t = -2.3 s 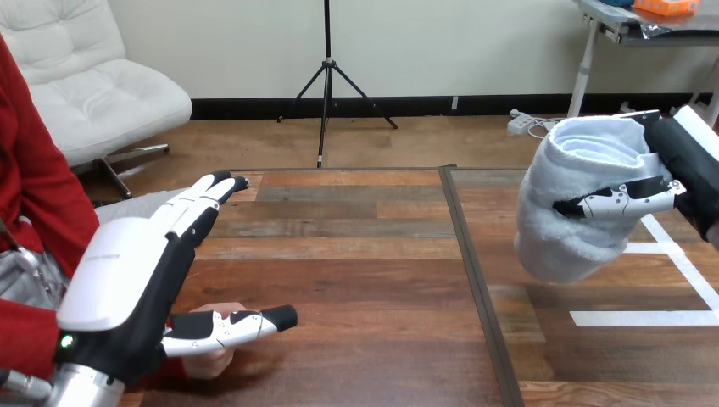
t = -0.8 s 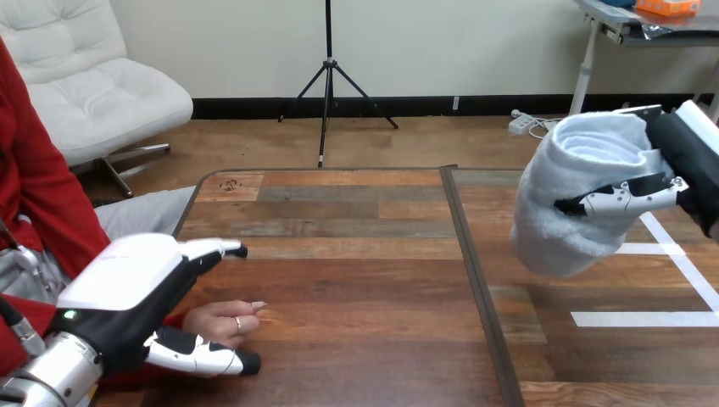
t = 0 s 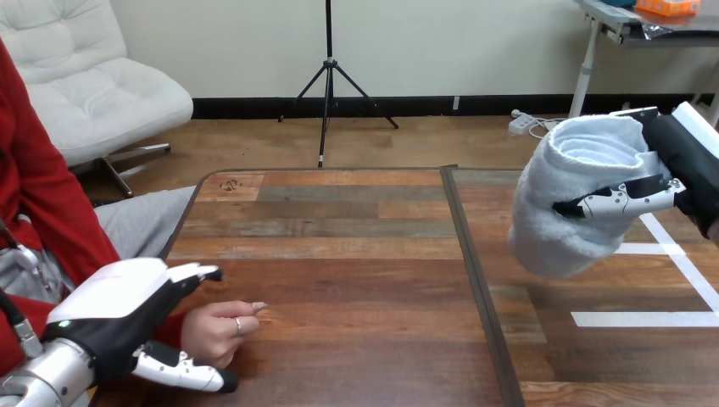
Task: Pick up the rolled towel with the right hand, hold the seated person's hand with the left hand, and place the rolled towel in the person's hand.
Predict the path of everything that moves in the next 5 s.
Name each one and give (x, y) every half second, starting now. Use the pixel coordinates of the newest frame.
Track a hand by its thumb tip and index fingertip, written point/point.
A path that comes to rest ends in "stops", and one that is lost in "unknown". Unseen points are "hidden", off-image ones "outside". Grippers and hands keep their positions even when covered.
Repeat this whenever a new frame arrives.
left robot hand: (235, 383)/(220, 275) (218, 388)/(207, 279) (201, 392)/(194, 282) (193, 397)/(188, 284) (190, 399)/(188, 294) (189, 400)/(197, 300) (195, 400)/(205, 303) (200, 399)/(211, 304) (204, 396)/(215, 304) (207, 394)/(214, 306) (209, 391)/(212, 307)
human hand: (266, 306)/(255, 323) (267, 306)/(256, 323) (267, 307)/(256, 324) (275, 314)/(262, 329) (290, 319)/(275, 334) (297, 321)/(280, 335) (300, 322)/(283, 335) (298, 317)/(283, 331) (296, 312)/(282, 328) (299, 315)/(285, 330) (302, 319)/(288, 334)

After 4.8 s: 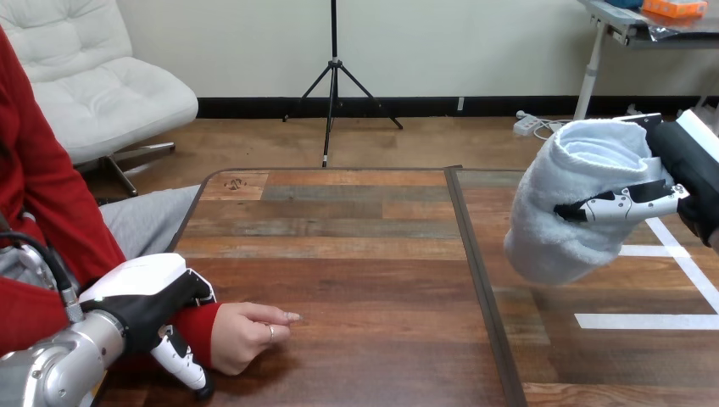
rolled white towel: (581, 200) (581, 200) (582, 199) (582, 201) (580, 200) (579, 200) (573, 200) (564, 200) (556, 203) (551, 205) (547, 208)
left robot hand: (209, 392)/(212, 307) (210, 389)/(212, 308) (212, 388)/(211, 308) (212, 387)/(209, 308) (211, 387)/(207, 308) (210, 388)/(206, 308) (207, 389)/(201, 309) (205, 385)/(199, 306) (204, 368)/(197, 292) (207, 355)/(198, 279) (211, 354)/(203, 277)
right robot hand: (555, 210)/(584, 142) (555, 210)/(584, 142) (556, 209)/(585, 141) (556, 210)/(585, 142) (555, 210)/(584, 142) (553, 210)/(582, 142) (549, 209)/(579, 143) (541, 208)/(569, 143) (532, 211)/(560, 145) (526, 214)/(553, 148) (522, 217)/(548, 151)
human hand: (301, 317)/(286, 332) (304, 322)/(291, 337) (310, 326)/(297, 342) (309, 324)/(295, 341) (303, 314)/(293, 331) (302, 310)/(292, 327) (295, 306)/(288, 323) (294, 303)/(295, 320) (292, 286)/(314, 306) (293, 267)/(326, 298) (297, 265)/(333, 304)

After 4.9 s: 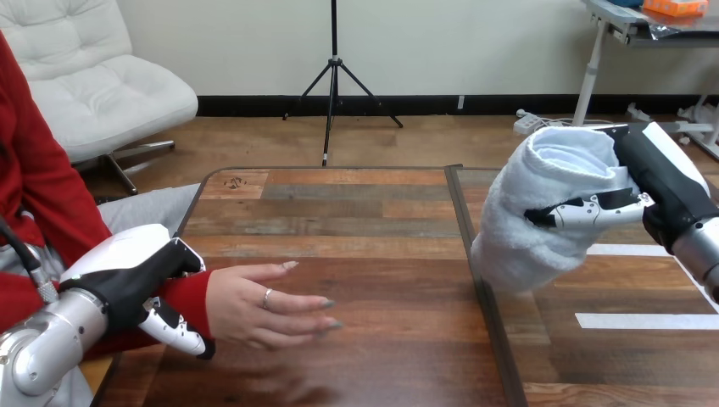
rolled white towel: (549, 207) (538, 214) (525, 222) (509, 228) (495, 228) (479, 228) (457, 226) (432, 223) (408, 213) (392, 207) (387, 206)
left robot hand: (211, 353)/(202, 277) (212, 357)/(204, 280) (213, 359)/(206, 283) (219, 356)/(213, 280) (231, 347)/(224, 271) (244, 329)/(237, 254) (256, 305)/(248, 229) (267, 279)/(256, 204) (273, 265)/(263, 189) stops
right robot hand: (525, 216)/(550, 150) (513, 223)/(539, 156) (500, 230)/(525, 164) (484, 235)/(509, 171) (469, 235)/(495, 171) (451, 234)/(477, 170) (429, 234)/(455, 167) (403, 233)/(428, 163) (378, 225)/(404, 152) (364, 219)/(390, 145) (359, 217)/(384, 144)
human hand: (297, 264)/(333, 302) (297, 266)/(336, 312) (297, 265)/(339, 320) (301, 258)/(345, 320) (311, 247)/(358, 315) (324, 228)/(371, 300) (335, 203)/(384, 275) (343, 177)/(396, 250) (349, 168)/(402, 237) (350, 172)/(400, 234) (347, 174)/(395, 235)

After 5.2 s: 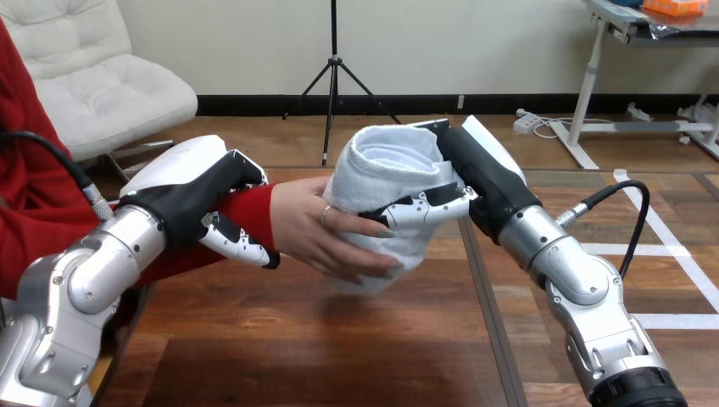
rolled white towel: (385, 206) (384, 203) (382, 201) (381, 199) (376, 192) (373, 188) (372, 183) (366, 186) (364, 190) (362, 193) (357, 195)
left robot hand: (276, 263)/(266, 187) (276, 263)/(267, 186) (276, 262)/(268, 186) (276, 262)/(268, 186) (274, 259)/(281, 179) (281, 252)/(288, 169) (297, 251)/(285, 168) (302, 255)/(284, 172) (299, 262)/(279, 177) (295, 264)/(271, 180) (288, 260)/(261, 179)
right robot hand: (357, 216)/(383, 144) (357, 214)/(382, 142) (356, 212)/(381, 139) (355, 210)/(380, 137) (353, 201)/(377, 132) (354, 175)/(379, 126) (357, 166)/(381, 123) (370, 136)/(381, 121) (384, 113)/(380, 122) (392, 105)/(380, 123) (398, 108)/(383, 124)
human hand: (346, 174)/(393, 235) (345, 175)/(391, 232) (344, 176)/(388, 230) (343, 177)/(385, 227) (336, 171)/(379, 216) (331, 164)/(371, 190) (329, 161)/(368, 181) (323, 161)/(355, 158) (320, 166)/(347, 159) (316, 171)/(339, 165) (311, 175)/(332, 161)

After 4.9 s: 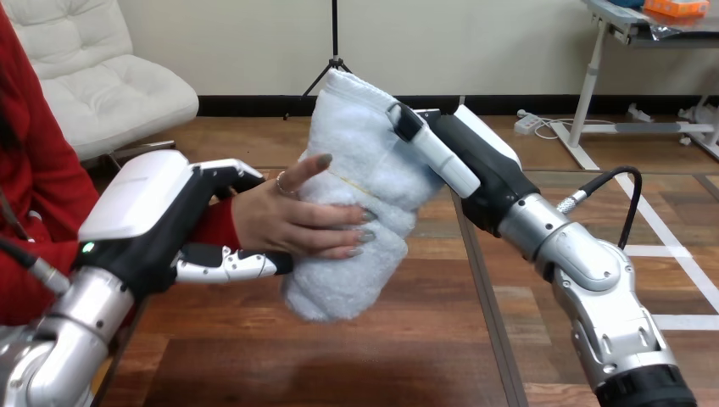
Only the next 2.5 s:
rolled white towel: (357, 195) (357, 199) (356, 203) (352, 212) (327, 219) (300, 219)
left robot hand: (291, 263)/(264, 181) (277, 249)/(251, 171) (264, 235)/(239, 160) (233, 235)/(204, 154) (197, 244)/(157, 158) (187, 250)/(138, 162)
right robot hand: (393, 107)/(381, 124) (418, 113)/(392, 126) (444, 120)/(403, 129) (482, 123)/(418, 123) (523, 133)/(441, 120) (541, 143)/(458, 128)
human hand: (311, 173)/(330, 160) (311, 180)/(338, 166) (310, 187)/(345, 173) (308, 199)/(348, 199) (285, 212)/(322, 222) (258, 216)/(288, 220)

